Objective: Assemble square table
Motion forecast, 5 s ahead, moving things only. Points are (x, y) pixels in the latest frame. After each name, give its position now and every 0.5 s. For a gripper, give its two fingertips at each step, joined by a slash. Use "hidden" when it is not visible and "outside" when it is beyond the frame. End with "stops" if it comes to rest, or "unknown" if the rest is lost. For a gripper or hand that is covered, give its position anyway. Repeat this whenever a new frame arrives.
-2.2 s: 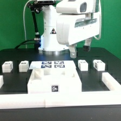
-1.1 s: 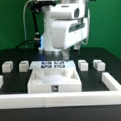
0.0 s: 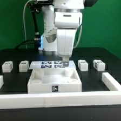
white square tabletop: (54, 81) (54, 81) (54, 81) (54, 81) (54, 81) (54, 81) (54, 82) (53, 82) (58, 82) (68, 82) (75, 82)
gripper: (66, 65)/(67, 59) (64, 66)/(63, 60) (63, 67)/(61, 60) (55, 69)/(56, 62) (55, 73)/(55, 65) (55, 76)/(56, 68) (56, 73)/(56, 70) (56, 72)/(56, 71) (61, 72)/(61, 71) (68, 72)/(67, 71) (74, 74)/(74, 73)

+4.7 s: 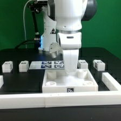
white square tabletop: (69, 82) (79, 83) (84, 83) stops
gripper: (69, 73)/(68, 72) (77, 74)/(77, 73) (80, 74)/(80, 73) (81, 77)/(79, 71) (80, 76)/(79, 68) (80, 63)/(84, 59) (80, 63)/(85, 59) (84, 61)/(97, 58) (89, 61)/(105, 59) (90, 61)/(106, 59) (92, 60)/(108, 58)

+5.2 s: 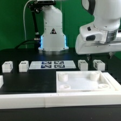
white table leg: (99, 65) (99, 65) (99, 65) (100, 65) (99, 64) (99, 62) (96, 52) (98, 53) (100, 44) (102, 51) (102, 51)
gripper: (92, 60)/(107, 59) (92, 61)/(107, 60) (93, 63)/(107, 62) (93, 64)/(107, 63) (97, 64)/(103, 63) (95, 60)/(101, 59) (92, 53)/(99, 52) (93, 53)/(100, 52) (95, 45)/(103, 44) (97, 53)/(104, 51) (97, 53)/(105, 51)

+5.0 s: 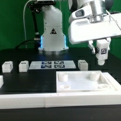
white table leg: (102, 51) (103, 53) (105, 54) (111, 60) (107, 64) (105, 69) (105, 72) (105, 75) stops
gripper: (97, 53)/(105, 51) (97, 55)/(105, 54) (98, 56)/(106, 55) (104, 62)/(113, 61) (101, 64)/(110, 63) (98, 69)/(107, 68) (99, 73)/(107, 72) (98, 76)/(107, 75) (95, 77)/(110, 75) (93, 75)/(113, 72) (95, 65)/(115, 62)

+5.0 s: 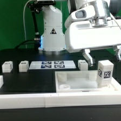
gripper: (95, 65)/(115, 62) (95, 71)/(115, 66) (97, 70)/(116, 63) (98, 70)/(117, 64) (94, 69)/(115, 65) (94, 69)/(114, 65) (99, 69)/(108, 67) (100, 67)/(111, 67) (103, 66)/(113, 68) (99, 65)/(119, 69) (96, 68)/(119, 68)

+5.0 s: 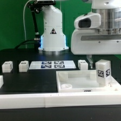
gripper: (96, 68)/(119, 68) (95, 71)/(115, 67) (96, 71)/(112, 65) (100, 70)/(108, 67) (100, 69)/(110, 68) (102, 68)/(112, 69) (102, 68)/(111, 70) (97, 67)/(119, 69) (98, 70)/outside (98, 72)/(117, 67) (101, 72)/(113, 69)

